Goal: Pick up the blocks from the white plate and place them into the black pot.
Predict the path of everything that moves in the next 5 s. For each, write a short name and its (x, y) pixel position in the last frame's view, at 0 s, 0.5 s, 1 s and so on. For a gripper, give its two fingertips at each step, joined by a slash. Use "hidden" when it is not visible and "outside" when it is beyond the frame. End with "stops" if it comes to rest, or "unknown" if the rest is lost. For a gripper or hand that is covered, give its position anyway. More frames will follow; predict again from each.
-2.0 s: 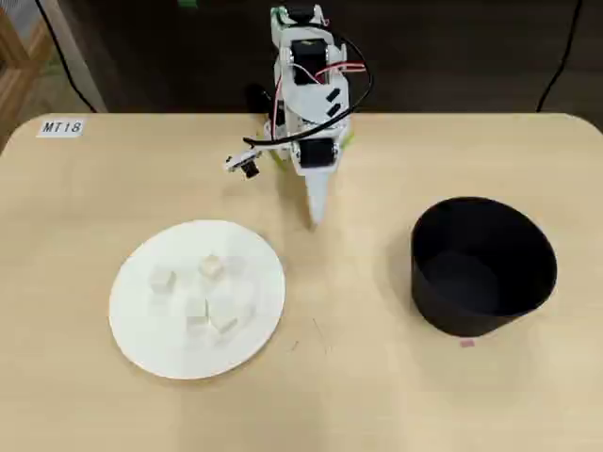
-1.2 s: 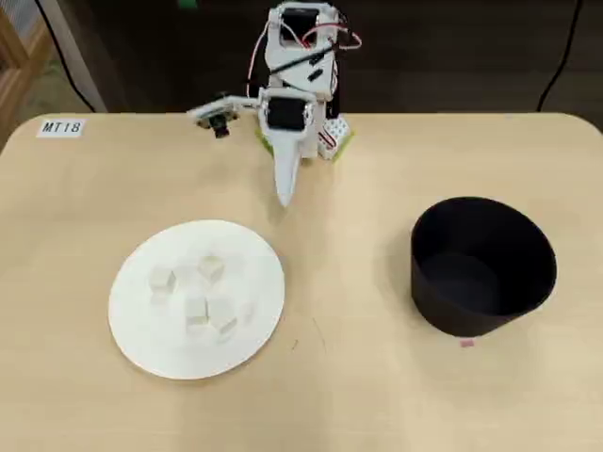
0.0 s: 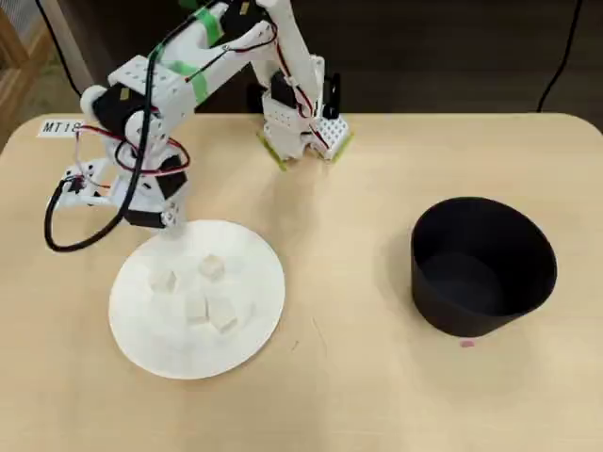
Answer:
white cube: (162, 281) (162, 281) (162, 281) (164, 281) (164, 280) (187, 285) (376, 269) (486, 266) (476, 283) (470, 293) (470, 293)
gripper: (178, 234)/(178, 234) (158, 247)/(149, 267) (171, 252)/(153, 303) (178, 255)/(159, 305) (173, 267)/(162, 293) (171, 272)/(164, 286) (375, 272)/(381, 283) (487, 261)/(499, 267) (475, 261)/(510, 277) (417, 251)/(417, 251) (235, 250)/(235, 250)

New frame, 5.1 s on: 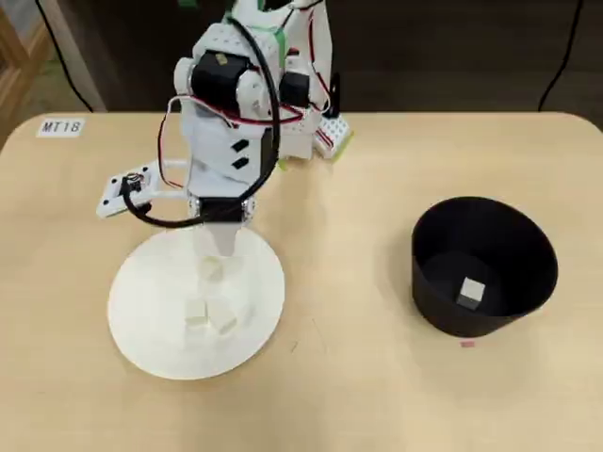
white cube: (222, 317) (222, 317) (222, 317) (222, 317) (222, 317) (223, 318) (223, 319) (239, 318) (363, 295) (494, 243) (490, 266)
gripper: (226, 256)/(226, 256) (250, 282)/(250, 282) (243, 292)/(242, 292) (236, 298)/(199, 332) (236, 284)/(193, 319) (238, 289)/(197, 326) (235, 307)/(209, 331) (218, 320)/(207, 331) (378, 294)/(387, 305) (500, 246)/(517, 249) (493, 261)/(510, 266)

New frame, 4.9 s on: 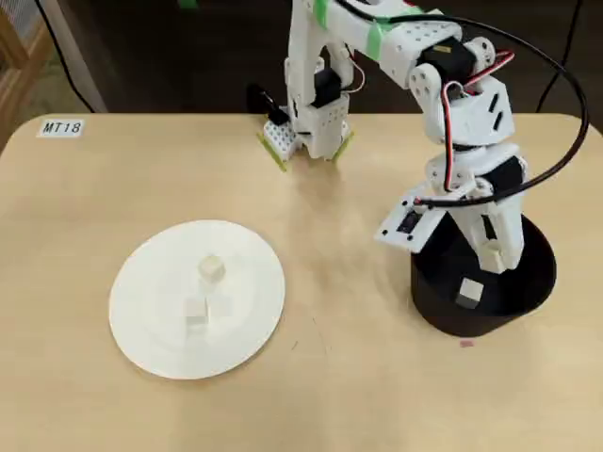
white cube: (470, 293) (460, 285) stops
white cube: (493, 257) (481, 300) stops
white cube: (196, 312) (196, 312) (196, 312) (196, 312) (196, 312) (196, 312) (196, 312) (197, 312) (198, 312) (175, 325) (301, 303)
gripper: (496, 261)/(512, 265) (476, 260)/(517, 274) (317, 275)/(317, 275) (242, 282)/(242, 282) (216, 294)/(216, 294) (216, 275)/(186, 281) (218, 277)/(186, 285) (209, 291)/(176, 302) (214, 301)/(198, 308) (185, 323)/(169, 331) (270, 323)/(267, 330)

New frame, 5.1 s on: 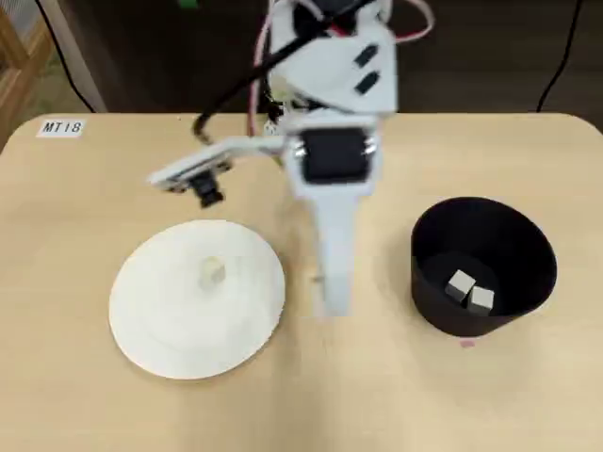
white cube: (328, 299) (473, 213) (494, 242) (476, 293) (458, 308) stops
white cube: (211, 268) (211, 268) (211, 268) (211, 268) (211, 268) (211, 268) (211, 268) (211, 268) (211, 268) (213, 269) (195, 283)
gripper: (339, 295)/(343, 300) (521, 174)/(539, 175) (481, 243)/(495, 246) (480, 252)/(531, 263) (404, 263)/(404, 263) (241, 229)/(241, 229) (225, 243)/(225, 243) (232, 230)/(188, 264) (227, 244)/(188, 286) (225, 253)/(210, 270) (203, 278)/(192, 288)

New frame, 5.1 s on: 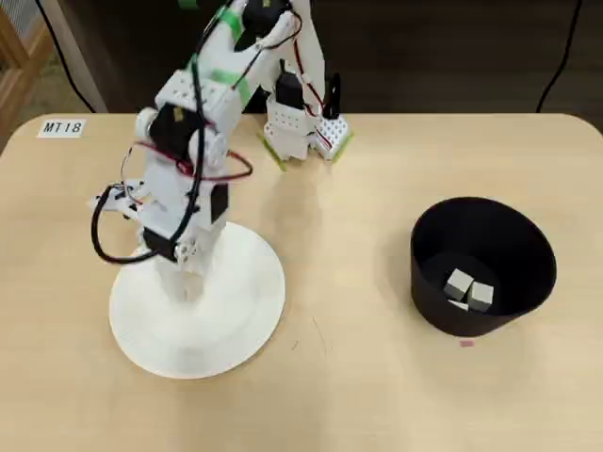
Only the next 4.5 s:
white cube: (190, 286) (370, 246) (483, 212) (483, 240) (498, 293) stops
gripper: (190, 287)/(179, 297) (397, 243)/(404, 247) (486, 217)/(499, 217) (480, 233)/(511, 230) (448, 237)/(451, 237) (306, 212)/(306, 212) (306, 221)/(306, 221) (305, 229)/(305, 229) stops

